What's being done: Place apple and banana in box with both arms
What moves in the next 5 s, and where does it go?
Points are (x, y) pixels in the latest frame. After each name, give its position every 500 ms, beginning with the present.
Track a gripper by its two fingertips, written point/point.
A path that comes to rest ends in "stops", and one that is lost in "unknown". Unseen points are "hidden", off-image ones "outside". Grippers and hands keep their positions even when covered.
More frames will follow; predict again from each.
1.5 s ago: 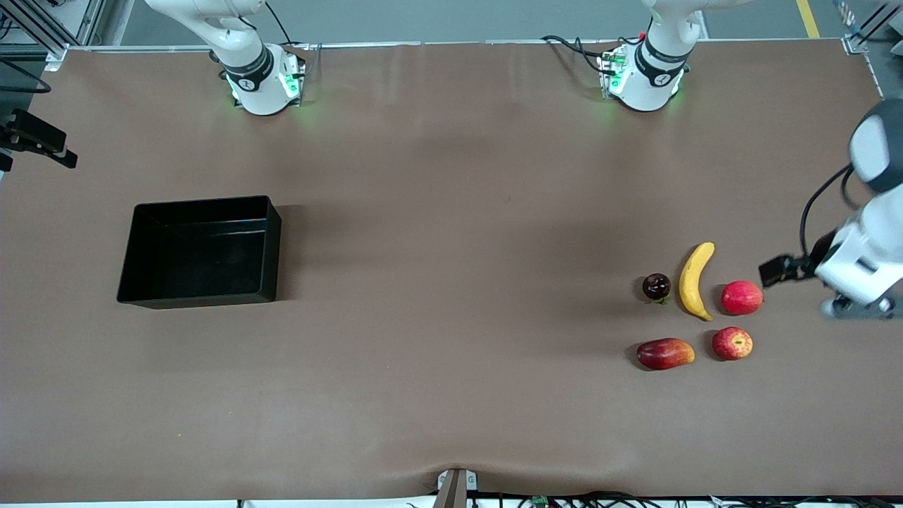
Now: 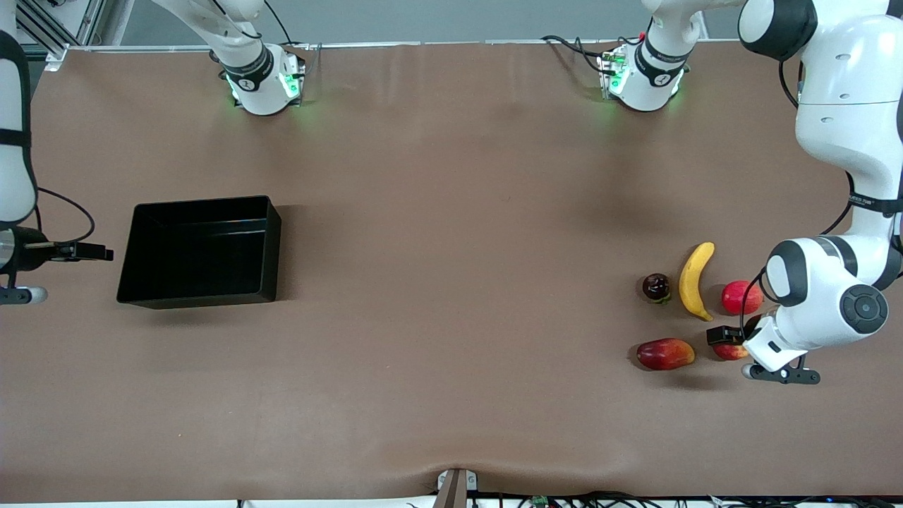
black box: (200, 251) (200, 251) (202, 251) (204, 250) (221, 244) (284, 246) (370, 243) (414, 244) (458, 246) (491, 247) (491, 247)
red-yellow apple: (732, 343) (733, 348) (730, 345) (717, 334) (706, 308) (691, 293) (668, 288) (653, 282) (639, 277) (629, 272) (619, 268)
robot's left gripper: (712, 342)/(751, 345) (719, 347)/(748, 350) (716, 345)/(749, 348) (698, 332)/(731, 333) (695, 306)/(731, 307) (676, 290)/(713, 290) (650, 285)/(686, 284) (650, 286)/(686, 284) (643, 284)/(679, 280) (608, 270)/(642, 263) (613, 272)/(647, 264)
robot's right gripper: (68, 256)/(109, 255) (93, 266)/(130, 263) (136, 257)/(151, 256) (135, 253)/(137, 253) (142, 251)/(144, 251) (211, 254)/(214, 254) (306, 245)/(309, 244) (383, 242)/(385, 241) (422, 240)/(424, 240) (413, 246)/(435, 247) (344, 257)/(387, 261)

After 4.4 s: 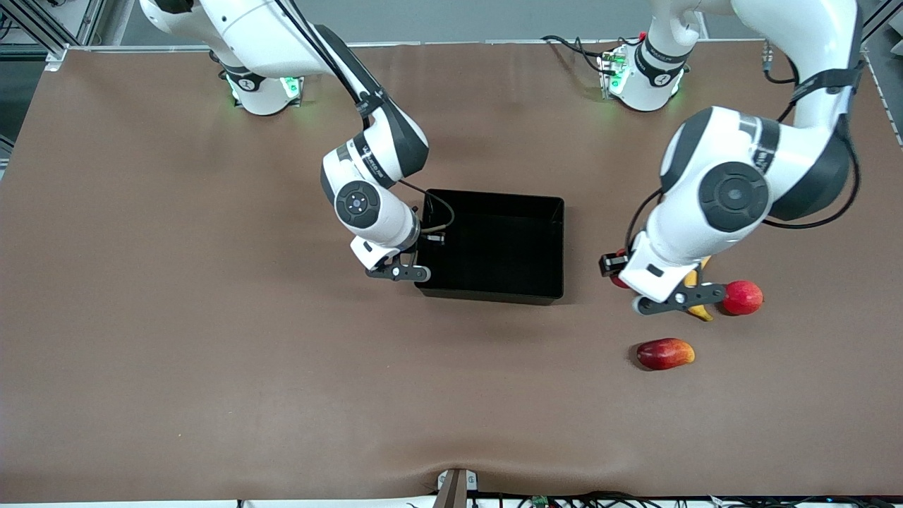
red-yellow apple: (628, 272) (632, 270) (581, 262) hidden hidden hidden hidden hidden (515, 224) stops
robot's left gripper: (613, 272)/(648, 266) (615, 272)/(649, 264) (575, 263)/(608, 258) (519, 242)/(549, 243) (507, 230)/(535, 232) (508, 224)/(535, 226) (504, 226)/(530, 227) (498, 230)/(535, 229) (570, 240)/(615, 237) (686, 266)/(728, 278) (688, 268)/(725, 286)
robot's right gripper: (418, 245)/(433, 246) (364, 254)/(407, 257) (264, 259)/(312, 268) (146, 209)/(198, 221) (82, 178)/(137, 183) (42, 182)/(97, 179) (39, 164)/(98, 158) (37, 161)/(97, 155) (24, 159)/(86, 155) stops

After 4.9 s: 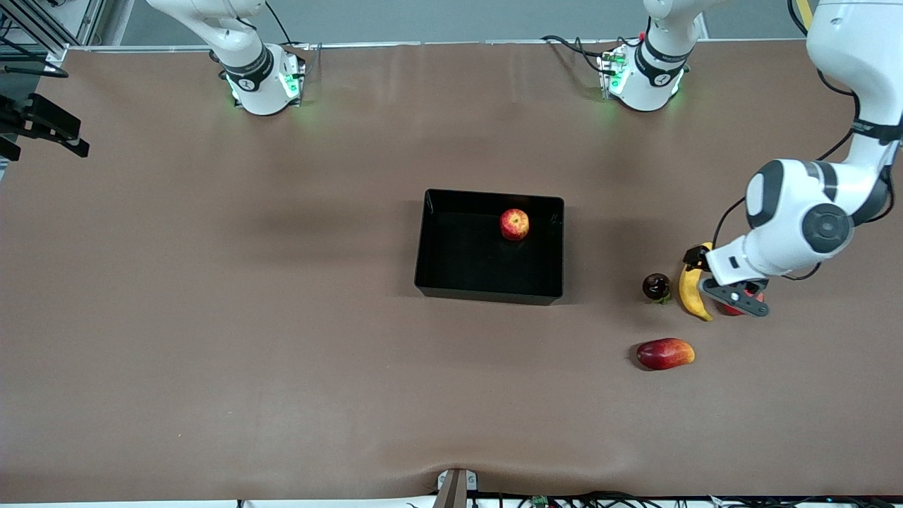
yellow banana: (694, 281) (694, 281) (693, 285) (707, 293) (646, 276) (581, 257) (512, 246) (477, 249) (462, 251) stops
robot's left gripper: (690, 269)/(728, 286) (682, 268)/(715, 286) (682, 273)/(698, 282) (697, 280)/(711, 288) (663, 255)/(680, 261) (564, 241)/(580, 247) (495, 229)/(510, 233) (461, 238)/(476, 242) (448, 242)/(462, 245) (450, 248)/(464, 250) (438, 255)/(475, 262)

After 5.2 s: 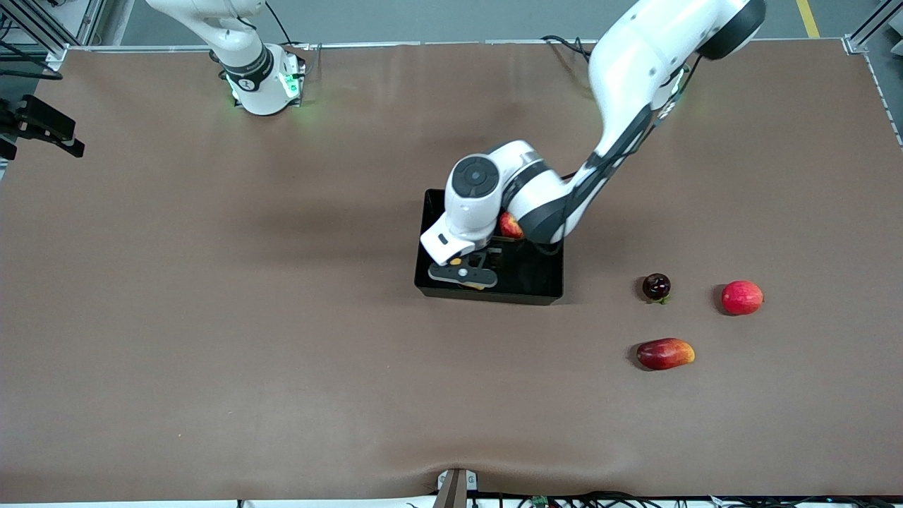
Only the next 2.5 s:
robot's left gripper: (444, 261)/(483, 267) (515, 245)/(564, 242) (615, 244)/(670, 237) (708, 223)/(769, 224) (731, 169)/(792, 169) (751, 134)/(812, 136)

